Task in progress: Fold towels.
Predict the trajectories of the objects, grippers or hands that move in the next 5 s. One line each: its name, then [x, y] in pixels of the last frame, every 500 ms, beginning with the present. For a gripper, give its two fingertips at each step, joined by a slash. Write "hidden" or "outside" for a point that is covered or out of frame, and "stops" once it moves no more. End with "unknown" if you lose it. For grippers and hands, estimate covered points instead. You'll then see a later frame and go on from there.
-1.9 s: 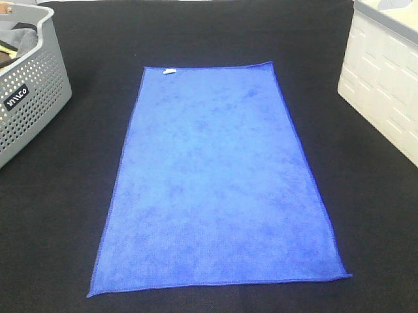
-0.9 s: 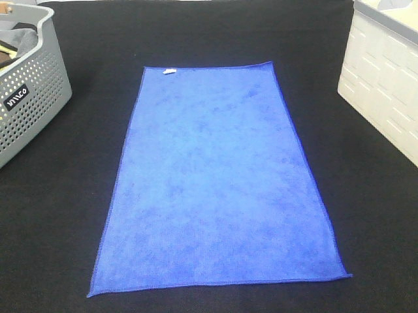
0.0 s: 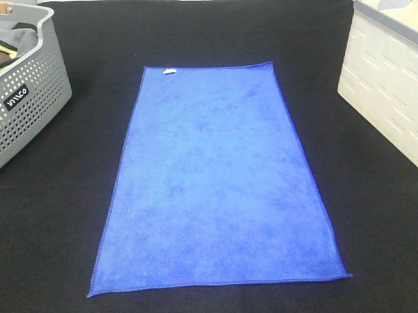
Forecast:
left gripper: outside outside outside outside outside outside [30, 195]/[5, 214] [80, 213]/[39, 232] [104, 227]/[68, 246] [128, 233]/[98, 250] [126, 238]/[112, 248]
right gripper: outside outside outside outside outside outside [385, 236]/[416, 254] [339, 220]/[403, 240] [317, 227]/[372, 247] [298, 227]/[336, 245] [302, 234]/[320, 244]

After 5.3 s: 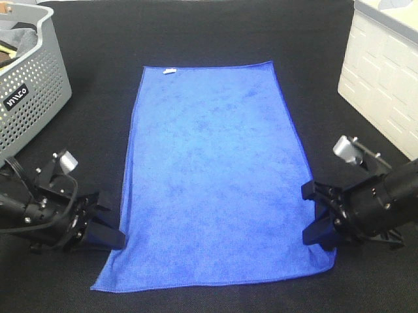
blue towel: [215, 183] [211, 194] [206, 211] [207, 175] [209, 140] [210, 127] [210, 116] [210, 119] [210, 121] stops
left gripper: [124, 241]/[121, 246] [97, 252]/[93, 257] [74, 297]/[71, 303] [99, 205]/[96, 210] [124, 114]/[121, 117] [133, 88]/[131, 91] [141, 68]/[137, 71] [141, 80]/[128, 86] [142, 93]/[119, 102] [137, 104]/[106, 115] [119, 128]/[81, 141]
right gripper: [304, 238]/[310, 243] [317, 257]/[323, 262] [329, 302]/[334, 307] [304, 206]/[309, 210] [280, 110]/[284, 112] [276, 93]/[279, 96] [272, 80]/[276, 82] [272, 84]/[287, 88] [273, 87]/[297, 94] [280, 96]/[313, 103] [292, 125]/[327, 132]

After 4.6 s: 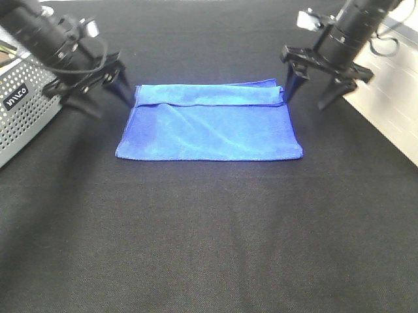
blue towel: [210, 123] [210, 123] [210, 123] [210, 123] [208, 126] [204, 145] [201, 165] [202, 146] [200, 143] stops
left gripper: [131, 104]/[100, 116] [119, 132]/[80, 145] [137, 138]/[103, 152] [141, 146]/[128, 153] [129, 154]/[127, 156] [110, 175]/[108, 177] [94, 193]/[91, 196] [102, 145]/[98, 148] [114, 135]/[100, 143] [124, 126]/[102, 139] [126, 132]/[111, 141]
right gripper: [285, 102]/[320, 108] [292, 129]/[327, 136] [278, 139]/[311, 147] [276, 146]/[290, 151] [286, 144]/[290, 146] [298, 164]/[302, 165] [306, 187]/[310, 188] [300, 148]/[305, 150] [287, 136]/[300, 142] [275, 124]/[296, 134] [271, 123]/[300, 133]

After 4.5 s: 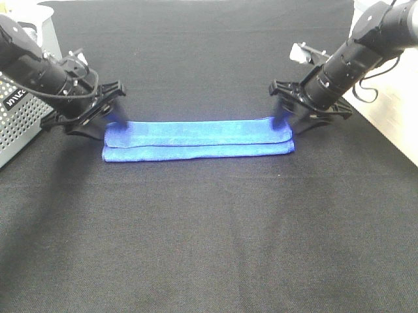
blue towel: [199, 140] [199, 140] [199, 141] [179, 138] [169, 135] [185, 135] [197, 136] [197, 136] [197, 136] [198, 137] [200, 138]
left gripper: [124, 125]/[101, 139] [126, 132]/[110, 141] [127, 138]/[119, 143] [107, 130]/[104, 132] [121, 113]/[117, 115] [173, 107]/[169, 110] [230, 92]/[199, 104] [190, 45]/[159, 59] [155, 40]/[125, 53] [141, 42]/[111, 55] [138, 46]/[109, 57]
right gripper: [275, 124]/[295, 134] [271, 123]/[299, 133] [268, 121]/[304, 132] [265, 122]/[306, 133] [263, 117]/[304, 130] [261, 108]/[303, 123] [257, 101]/[297, 119] [228, 79]/[263, 107] [184, 86]/[217, 113] [176, 110]/[212, 129] [203, 120]/[243, 131]

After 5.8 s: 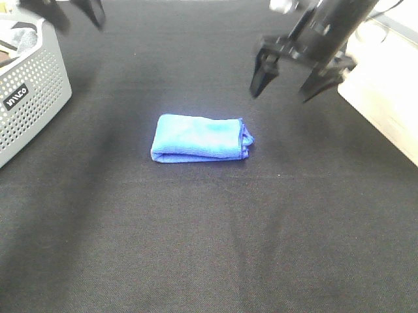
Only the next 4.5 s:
right gripper: [253, 96]/[303, 100] [317, 120]/[361, 128] [363, 138]/[404, 149] outside outside outside outside outside outside outside

